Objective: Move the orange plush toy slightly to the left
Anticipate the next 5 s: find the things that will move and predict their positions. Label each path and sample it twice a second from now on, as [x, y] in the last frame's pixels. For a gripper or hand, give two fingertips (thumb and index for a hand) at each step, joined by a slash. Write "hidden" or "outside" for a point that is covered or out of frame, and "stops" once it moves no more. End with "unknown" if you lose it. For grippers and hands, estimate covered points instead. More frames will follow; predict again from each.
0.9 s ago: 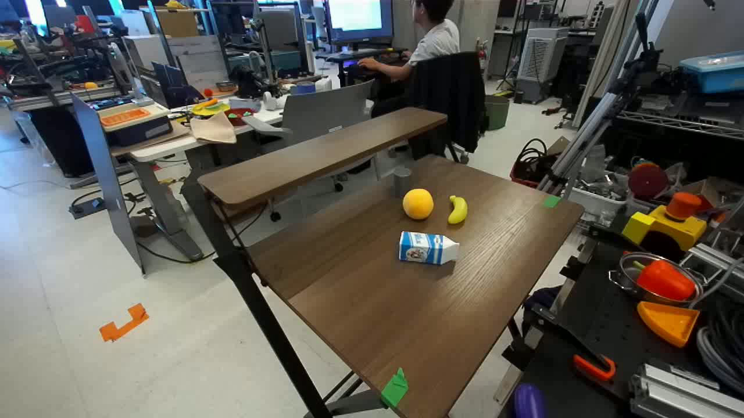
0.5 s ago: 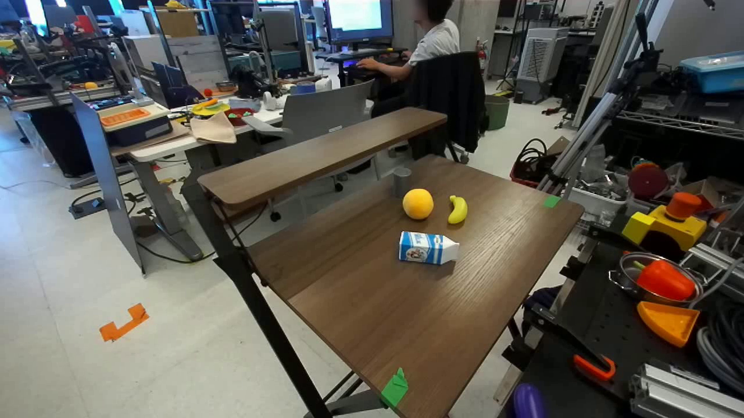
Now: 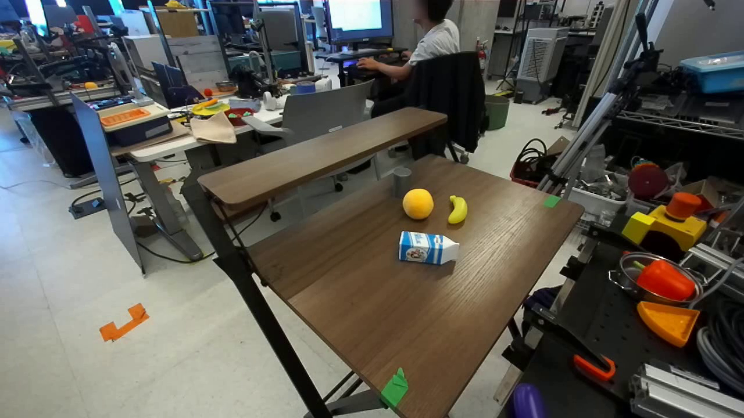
human hand: [365, 60]/[358, 63] [365, 60]/[358, 63] [365, 60]/[358, 63] [371, 50]/[365, 52] [380, 35]/[375, 37] [389, 20]/[384, 22] outside outside outside outside outside
gripper: outside outside outside outside outside [550, 27]/[552, 33] [467, 107]/[455, 120] [449, 151]/[431, 165] [439, 177]/[420, 193] [430, 188]/[411, 207] [427, 198]/[414, 212]

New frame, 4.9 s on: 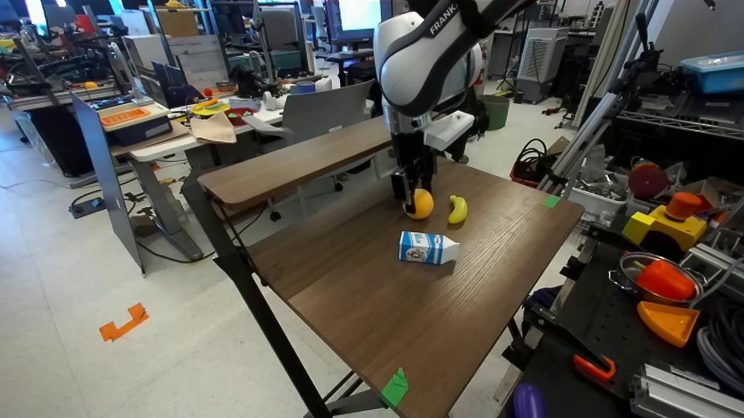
orange plush ball: [419, 204] [417, 200] [412, 193] [411, 194] [426, 227] [420, 237] [415, 247] [411, 254] stops
gripper: [428, 195]/[413, 211] [423, 199]/[417, 206] [411, 186]/[407, 192] [414, 192]/[411, 199] [430, 225]/[429, 234] [433, 243]/[434, 254] [421, 246]/[421, 256] [411, 239]/[410, 267] [405, 228]/[403, 266] [398, 203]/[395, 240] [438, 171]/[434, 206]

